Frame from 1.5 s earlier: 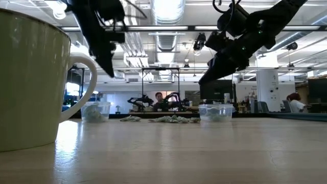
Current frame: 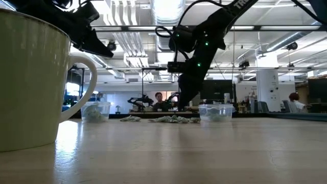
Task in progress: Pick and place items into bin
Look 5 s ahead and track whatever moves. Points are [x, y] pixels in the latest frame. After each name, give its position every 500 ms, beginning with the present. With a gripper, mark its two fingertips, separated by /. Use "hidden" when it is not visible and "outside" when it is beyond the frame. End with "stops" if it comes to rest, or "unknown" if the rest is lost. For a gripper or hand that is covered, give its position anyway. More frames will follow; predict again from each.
crumpled paper scrap: [183, 120] [183, 120] [183, 120] [183, 120] [183, 120] [183, 120] [183, 120] [180, 103] [191, 102] [206, 106] [218, 109]
robot's right gripper: [180, 109]/[181, 107] [184, 120]/[186, 118] [184, 119]/[185, 119] [182, 109]/[182, 109] [183, 118]/[183, 117] [184, 122]/[184, 121] [184, 121]/[184, 121] [182, 109]/[182, 109] [200, 78]/[200, 78] [210, 90]/[210, 89] [212, 94]/[213, 93]

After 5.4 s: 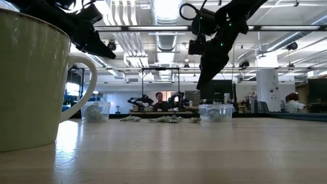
crumpled paper scrap: [195, 120] [195, 120] [195, 120] [195, 120] [196, 109] [198, 96] [204, 95] [214, 103] [214, 110] stops
robot's left gripper: [115, 58]/[115, 57] [120, 60]/[121, 60] [121, 60]/[121, 60] [121, 60]/[122, 60] [121, 60]/[122, 60] [121, 60]/[122, 60] [121, 60]/[121, 60] [121, 60]/[122, 60] [125, 58]/[126, 58] [133, 77]/[133, 79] [135, 93]/[134, 94]
robot's right gripper: [198, 89]/[198, 90] [200, 111]/[199, 111] [195, 120]/[194, 119] [196, 123]/[195, 122] [196, 121]/[195, 121] [187, 96]/[187, 96] [208, 91]/[208, 91] [211, 95]/[211, 94] [204, 95]/[205, 93] [186, 90]/[185, 90] [198, 103]/[196, 104]

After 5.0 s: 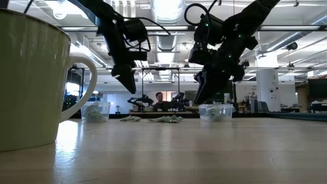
crumpled paper scrap: [134, 119] [134, 119] [135, 119] [136, 119] [136, 107] [120, 84] [102, 91] [97, 106] [93, 108] stops
robot's left gripper: [135, 93]/[134, 94] [134, 112]/[133, 114] [134, 119]/[133, 121] [136, 120]/[135, 121] [136, 112]/[136, 112] [117, 87]/[117, 87] [101, 92]/[101, 92] [95, 105]/[95, 105] [93, 107]/[93, 108] [97, 101]/[96, 104] [115, 92]/[114, 94]

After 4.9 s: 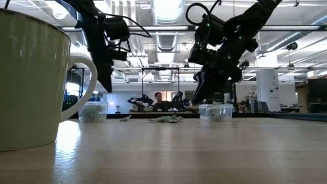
crumpled paper scrap: [125, 119] [125, 119] [126, 119] [127, 119] [127, 119] [128, 113] [115, 102] [100, 90] [101, 98] [101, 105] [102, 110]
robot's left gripper: [110, 91]/[109, 93] [124, 100]/[123, 102] [124, 117]/[124, 119] [125, 120]/[124, 122] [124, 121]/[124, 122] [126, 116]/[126, 116] [120, 95]/[120, 95] [99, 90]/[99, 90] [98, 103]/[98, 103] [96, 113]/[96, 113] [105, 110]/[105, 111]

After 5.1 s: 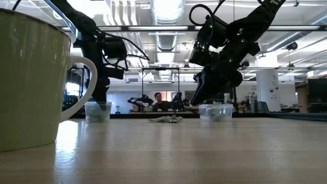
crumpled paper scrap: [174, 120] [174, 120] [174, 120] [174, 120] [174, 120] [174, 120] [174, 120] [173, 120] [172, 120] [175, 103] [190, 102]
robot's left gripper: [105, 110]/[104, 112] [103, 99]/[102, 100] [130, 89]/[131, 89] [146, 95]/[147, 96] [149, 97]/[149, 98] [144, 67]/[145, 67] [132, 55]/[132, 53] [117, 57]/[116, 55] [116, 52]/[114, 49] [121, 57]/[120, 55] [124, 59]/[123, 57]
robot's right gripper: [193, 105]/[192, 105] [191, 103]/[190, 103] [190, 102]/[189, 102] [191, 103]/[190, 103] [191, 103]/[190, 103] [177, 90]/[177, 90] [172, 102]/[173, 101] [170, 122]/[172, 120] [174, 123]/[174, 122] [175, 106]/[175, 106] [206, 87]/[206, 87]

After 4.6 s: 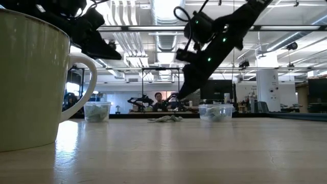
crumpled paper scrap: [175, 99] [193, 102] [211, 105] [215, 106] stops
robot's right gripper: [178, 100]/[178, 100] [208, 87]/[208, 87] [214, 103]/[214, 103] [214, 104]/[215, 102] [195, 90]/[196, 90] [179, 107]/[179, 106] [172, 114]/[173, 112] [173, 121]/[174, 118] [174, 117]/[174, 117] stops

